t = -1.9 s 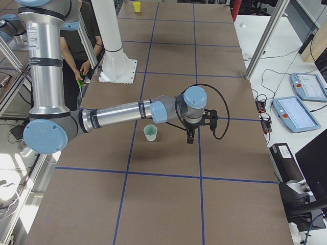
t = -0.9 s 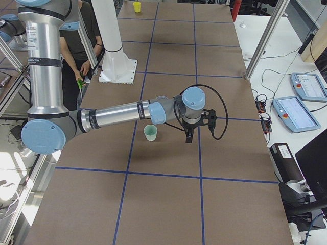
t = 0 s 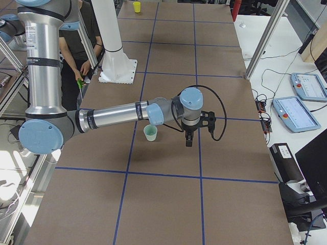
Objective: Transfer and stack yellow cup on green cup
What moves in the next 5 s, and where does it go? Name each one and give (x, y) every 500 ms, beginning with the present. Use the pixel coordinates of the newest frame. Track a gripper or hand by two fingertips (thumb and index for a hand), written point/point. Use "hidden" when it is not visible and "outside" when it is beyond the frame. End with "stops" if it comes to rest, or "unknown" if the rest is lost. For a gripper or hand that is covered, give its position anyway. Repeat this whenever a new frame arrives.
second person's hand: outside outside outside outside outside outside (319, 12)/(314, 8) (315, 12)/(310, 9) (312, 12)/(307, 10) stops
robot's left gripper: outside/(181, 3) outside/(181, 3) outside/(180, 4) outside/(180, 4) (171, 3)/(178, 8) (163, 3)/(171, 6) (153, 3)/(161, 4) (143, 8)/(151, 8) (137, 10)/(145, 9) (135, 10)/(142, 10) (134, 10)/(142, 9)

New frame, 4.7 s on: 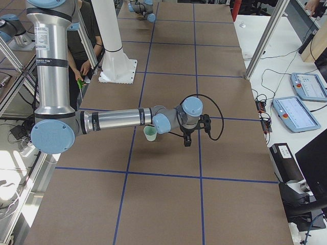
robot's left gripper: (135, 10)/(142, 9) (134, 10)/(141, 9) (133, 9)/(140, 8) (132, 9)/(139, 8) (132, 9)/(138, 8) (132, 5)/(138, 4) outside outside outside outside outside/(161, 0)
robot's right gripper: (184, 128)/(186, 143) (184, 128)/(186, 143) (185, 127)/(186, 141) (185, 126)/(187, 141) (185, 126)/(187, 140) (185, 125)/(187, 140) (186, 124)/(187, 139) (186, 122)/(187, 137) (186, 120)/(187, 135) (188, 120)/(188, 135) (189, 119)/(190, 133)

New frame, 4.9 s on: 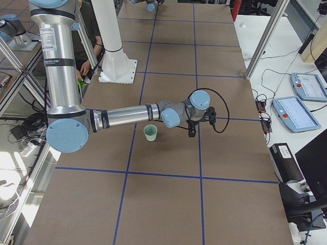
yellow cup: hidden hidden hidden hidden hidden (198, 7) (207, 20) (209, 33) (202, 44) (196, 56) (190, 63)
robot's left gripper: outside outside/(161, 0) outside/(162, 2) outside outside/(187, 3) (195, 8)/(199, 12) (205, 19)/(208, 23) (208, 36)/(209, 40) (203, 51)/(202, 55) (198, 61)/(194, 65) (191, 67)/(185, 70)
robot's right gripper: (189, 119)/(190, 134) (188, 117)/(189, 132) (187, 117)/(188, 132) (188, 117)/(188, 132) (188, 117)/(189, 131) (190, 115)/(190, 130) (192, 113)/(192, 128) (194, 111)/(194, 126) (198, 101)/(199, 115) (202, 84)/(204, 97) (198, 73)/(200, 84)

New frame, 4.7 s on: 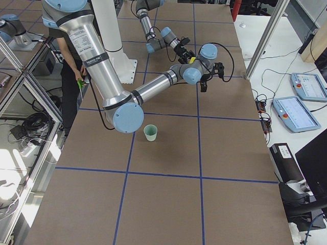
yellow cup: (193, 61) (187, 65) (182, 67) (180, 67) stops
robot's left gripper: (194, 65)/(189, 69) (188, 67)/(181, 70) (185, 67)/(178, 69) (184, 66)/(177, 69) (183, 66)/(176, 68) (182, 66)/(174, 69) (181, 66)/(174, 69) (181, 65)/(174, 68) (181, 66)/(173, 68) (181, 64)/(171, 68) (181, 61)/(170, 65)
robot's right gripper: (201, 78)/(202, 90) (196, 68)/(198, 80) (191, 64)/(193, 75) (186, 63)/(188, 74) (181, 64)/(183, 74) (180, 64)/(181, 72) (180, 64)/(181, 71) (180, 66)/(180, 68) (180, 67)/(180, 68) (179, 68)/(179, 68) (181, 69)/(181, 69)

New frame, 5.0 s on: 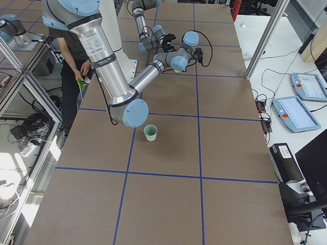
yellow cup: (178, 67) (180, 84) (175, 96) (166, 107) (157, 117) (154, 122) (153, 123) (152, 125) (152, 127) (151, 129) (150, 130)
robot's left gripper: (181, 61)/(170, 65) (184, 60)/(174, 64) (192, 58)/(185, 63) (202, 54)/(196, 60) (204, 53)/(198, 59) (204, 53)/(198, 59) (204, 54)/(198, 59) (203, 54)/(198, 59) (203, 54)/(198, 60) (204, 53)/(200, 58) (211, 45)/(210, 51)
robot's right gripper: (182, 69)/(182, 69) (184, 84)/(184, 85) (168, 105)/(168, 106) (158, 117)/(158, 117) (153, 122)/(153, 122) (151, 125)/(150, 126) (150, 126)/(150, 127) (150, 128)/(150, 128) (152, 127)/(150, 131) (165, 116)/(161, 128) (191, 114)/(188, 127)

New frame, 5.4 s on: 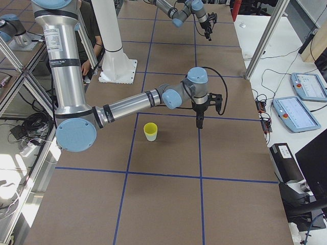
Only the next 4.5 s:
robot's left gripper: (209, 33)/(207, 40) (200, 17)/(196, 23) (189, 11)/(187, 15) (187, 9)/(185, 13) stops
robot's right gripper: (203, 115)/(202, 128) (206, 120)/(206, 134) (208, 128)/(209, 143) (206, 134)/(207, 149) (203, 136)/(204, 152) (202, 138)/(203, 153) stops

